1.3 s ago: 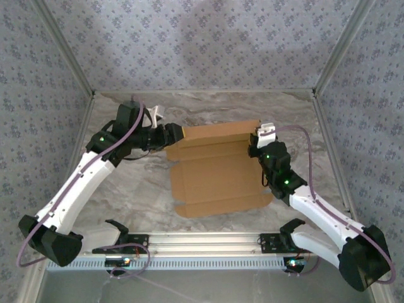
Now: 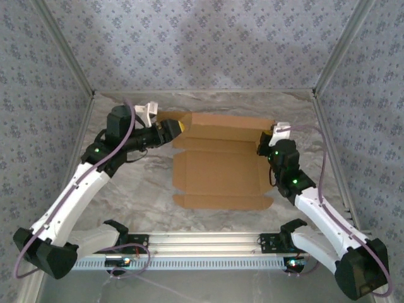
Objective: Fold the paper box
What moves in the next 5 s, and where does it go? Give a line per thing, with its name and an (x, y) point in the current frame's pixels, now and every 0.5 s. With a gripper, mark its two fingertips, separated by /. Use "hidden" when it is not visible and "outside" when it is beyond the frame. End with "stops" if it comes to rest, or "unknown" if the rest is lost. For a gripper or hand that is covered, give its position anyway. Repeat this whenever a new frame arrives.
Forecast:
brown cardboard box: (221, 155) (222, 149) (223, 143) (224, 138) (222, 132) (220, 125) (216, 112) (209, 97) (205, 95) (203, 96) (206, 99)
robot's left gripper: (175, 132)/(183, 127) (158, 142)/(164, 137) (176, 133)/(178, 125) (185, 130)/(186, 123) (190, 126)/(191, 122) (187, 115)/(188, 113) (186, 107)/(188, 103) (179, 88)/(180, 85) (179, 88)/(180, 86) (177, 89)/(177, 88) (165, 97)/(171, 91)
robot's right gripper: (265, 131)/(267, 131) (278, 126)/(280, 127) (274, 127)/(275, 127) (270, 127)/(271, 128) (268, 127)/(269, 128) (263, 113)/(265, 114) (256, 98)/(257, 98) (250, 81)/(251, 81) (243, 78)/(244, 78) (241, 76)/(242, 76) (237, 80)/(238, 80)

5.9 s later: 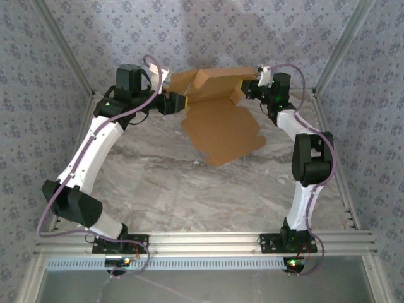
brown cardboard box: (217, 109) (215, 103) (214, 99) (216, 98) (217, 100) (218, 103) (219, 104) (217, 103) (212, 100) (207, 98) (203, 96)
robot's left gripper: (176, 94)/(186, 99) (175, 88)/(184, 92) (174, 81)/(192, 87) (170, 74)/(191, 84) (139, 70)/(152, 71) (169, 82)/(177, 83) (184, 86)/(193, 89) (182, 84)/(194, 89) (177, 80)/(192, 86) (174, 74)/(190, 81) (168, 72)/(185, 79)
robot's right gripper: (241, 81)/(242, 81) (241, 80)/(242, 80) (238, 83)/(240, 83) (245, 82)/(246, 82) (241, 83)/(242, 83) (239, 83)/(240, 83) (237, 86)/(238, 86) (234, 85)/(235, 86) (234, 82)/(235, 82) stops

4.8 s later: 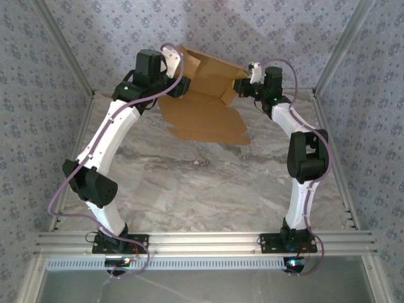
brown cardboard box: (205, 97) (201, 95) (197, 94) (189, 90) (186, 87) (184, 86) (184, 89) (196, 95) (194, 110) (204, 138) (210, 173)
robot's left gripper: (171, 73)/(187, 80) (165, 72)/(179, 77) (162, 69)/(166, 71) (153, 60)/(155, 61) (152, 56)/(154, 57) (153, 57)/(154, 57) (150, 62)/(164, 65) (155, 66)/(181, 74) (143, 75)/(171, 82) (155, 111)/(179, 121) (149, 125)/(174, 130)
robot's right gripper: (232, 82)/(233, 82) (230, 81)/(231, 80) (227, 82)/(228, 82) (221, 78)/(222, 78) (221, 77)/(222, 77) (222, 77)/(223, 77) (222, 76)/(224, 77) (225, 75)/(227, 75) (225, 84)/(227, 84) (236, 116)/(238, 116) (243, 156)/(245, 156)

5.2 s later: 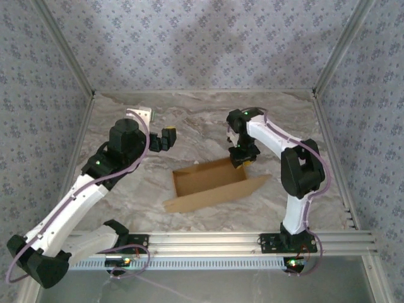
brown cardboard box: (212, 187) (213, 189) (213, 189) (196, 184) (200, 179) (203, 174) (207, 167) (210, 158) (210, 160) (208, 166) (210, 170)
robot's left gripper: (147, 124)/(172, 128) (156, 126)/(176, 122) (178, 138)/(193, 133) (180, 157)/(195, 151) (162, 142)/(179, 135) (161, 141)/(181, 137) (162, 136)/(185, 133) (170, 146)/(194, 146) (157, 168)/(181, 167) (155, 183)/(177, 178) (173, 179)/(190, 172)
robot's right gripper: (238, 167)/(245, 165) (245, 137)/(263, 134) (269, 163)/(269, 163) (247, 189)/(248, 189) (237, 179)/(241, 180) (216, 168)/(218, 169) (209, 123)/(216, 126) (236, 133)/(246, 137) (239, 135)/(249, 138) (236, 120)/(249, 120) (230, 126)/(243, 124)

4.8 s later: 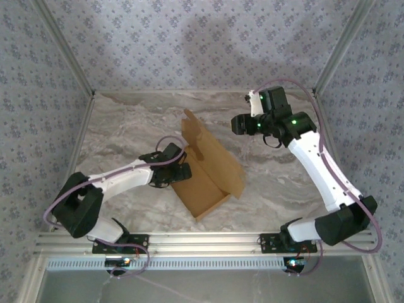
brown cardboard box: (207, 170) (213, 170) (212, 171) (213, 170) (215, 165) (215, 161) (215, 155) stops
robot's left gripper: (166, 179)/(186, 174) (177, 181)/(193, 172) (159, 168)/(178, 158) (128, 158)/(147, 146) (118, 158)/(137, 145) (119, 152)/(141, 141) (137, 125)/(161, 126) (149, 121)/(165, 129) (160, 121)/(172, 132) (162, 124)/(172, 135) (166, 125)/(174, 134)
robot's right gripper: (234, 125)/(247, 124) (221, 132)/(233, 127) (222, 151)/(232, 142) (220, 141)/(222, 134) (209, 151)/(208, 145) (208, 153)/(211, 134) (237, 127)/(253, 114) (258, 143)/(272, 137) (254, 143)/(265, 135) (256, 141)/(268, 131) (256, 137)/(263, 131)

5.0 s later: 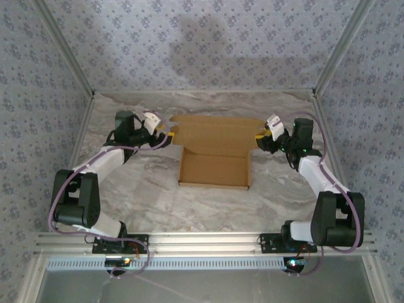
brown cardboard box: (216, 154) (213, 155) (209, 149) (207, 143) (208, 138) (209, 141) (200, 137) (198, 136) (198, 136) (198, 138) (199, 145)
robot's left gripper: (167, 125)/(174, 134) (175, 136)/(175, 137) (174, 131)/(174, 132) (172, 126)/(173, 126) (172, 125)/(172, 125) (166, 130)/(172, 132) (164, 123)/(172, 126) (152, 113)/(160, 118) (144, 108)/(152, 112) (145, 107)/(152, 113) (156, 116)/(161, 123)
robot's right gripper: (256, 137)/(263, 131) (254, 138)/(254, 138) (249, 137)/(249, 137) (246, 132)/(246, 131) (243, 123)/(244, 123) (244, 125)/(246, 125) (239, 126)/(245, 124) (235, 134)/(243, 127) (233, 129)/(234, 128) (236, 132)/(236, 132) (237, 136)/(237, 136)

